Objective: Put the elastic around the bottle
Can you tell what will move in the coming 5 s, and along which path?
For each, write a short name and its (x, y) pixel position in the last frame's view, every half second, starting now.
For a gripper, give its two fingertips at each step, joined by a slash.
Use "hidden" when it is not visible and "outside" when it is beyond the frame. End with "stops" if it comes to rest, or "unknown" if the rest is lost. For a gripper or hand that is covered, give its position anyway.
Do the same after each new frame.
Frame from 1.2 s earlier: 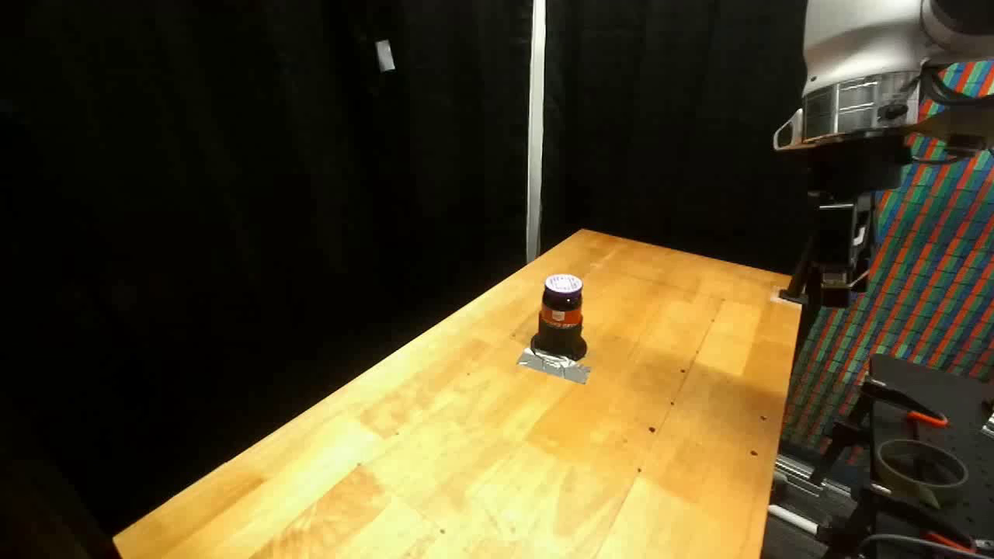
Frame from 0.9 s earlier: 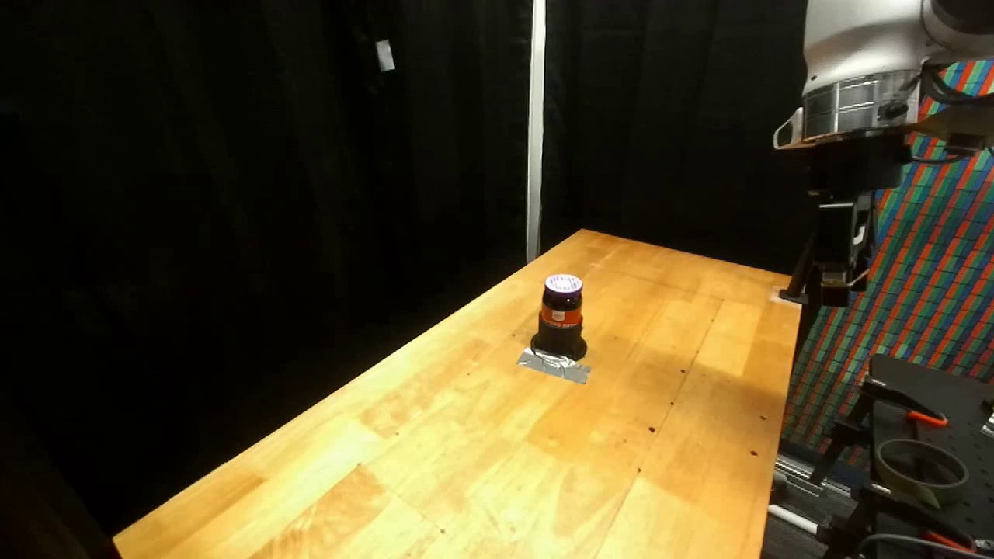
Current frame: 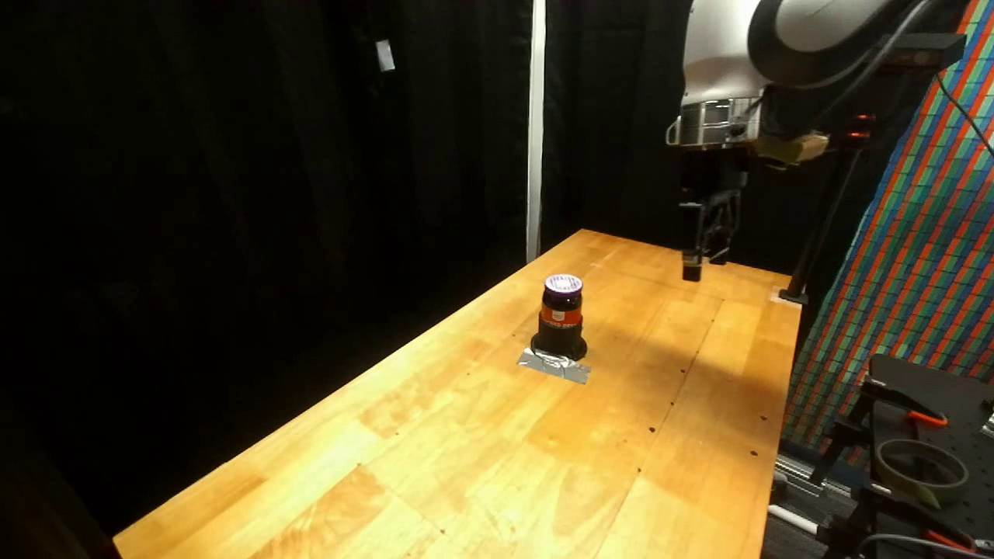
thin elastic band: (705, 259) (605, 255) (556, 266) (546, 278) (556, 285) (564, 291) (571, 297) (574, 301) (574, 307) stops
gripper: (719, 264)/(695, 280) (619, 258)/(595, 273) (566, 266)/(543, 283) (559, 277)/(536, 296) (573, 284)/(552, 305) (579, 290)/(559, 311) (591, 294)/(572, 316) (599, 304)/(584, 324) (597, 328)/(592, 334) (603, 339)/(598, 344) (603, 330)/(598, 334)

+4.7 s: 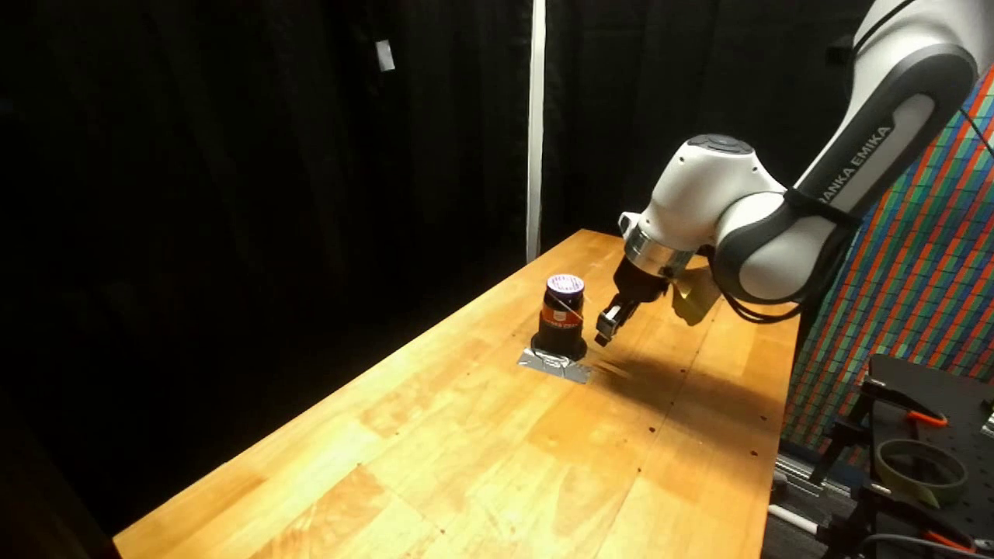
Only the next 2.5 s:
gripper: (604, 338)/(599, 343) (604, 329)/(598, 334) (606, 338)/(601, 342) (610, 320)/(603, 323) (602, 313)/(593, 316) (641, 298)/(613, 313)

